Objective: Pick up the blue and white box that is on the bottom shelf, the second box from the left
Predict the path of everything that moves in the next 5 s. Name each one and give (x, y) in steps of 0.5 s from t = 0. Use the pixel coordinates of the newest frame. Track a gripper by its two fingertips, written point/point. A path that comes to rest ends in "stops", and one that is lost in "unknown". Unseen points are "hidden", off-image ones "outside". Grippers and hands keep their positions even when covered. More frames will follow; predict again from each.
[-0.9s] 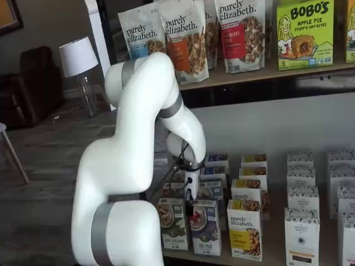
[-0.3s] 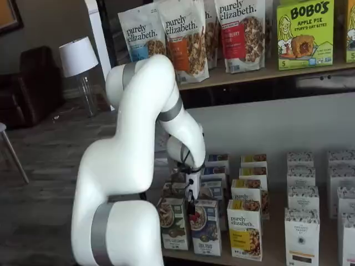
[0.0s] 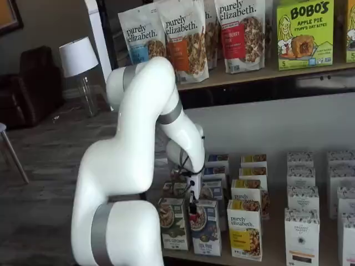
blue and white Flax Plus box: (205, 228) (205, 228) (205, 228) (205, 228) (205, 228) (205, 229) (205, 229) (205, 229) (204, 230) (202, 231) (199, 232)
gripper: (193, 211)/(197, 193) (197, 212)/(200, 194) (199, 213)/(202, 195) (200, 216)/(203, 199) (201, 220)/(204, 203) (201, 221)/(204, 205) (202, 220)/(204, 207) (202, 219)/(204, 209) (202, 218)/(204, 210) (199, 219)/(201, 211) (196, 220)/(198, 212)

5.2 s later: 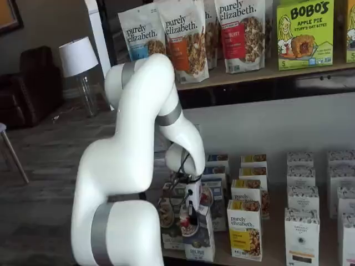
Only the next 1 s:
blue and white Flax Plus box: (197, 233) (192, 238) (189, 237)
gripper: (194, 221)/(196, 212) (189, 225)/(191, 216) (184, 224)/(187, 215)

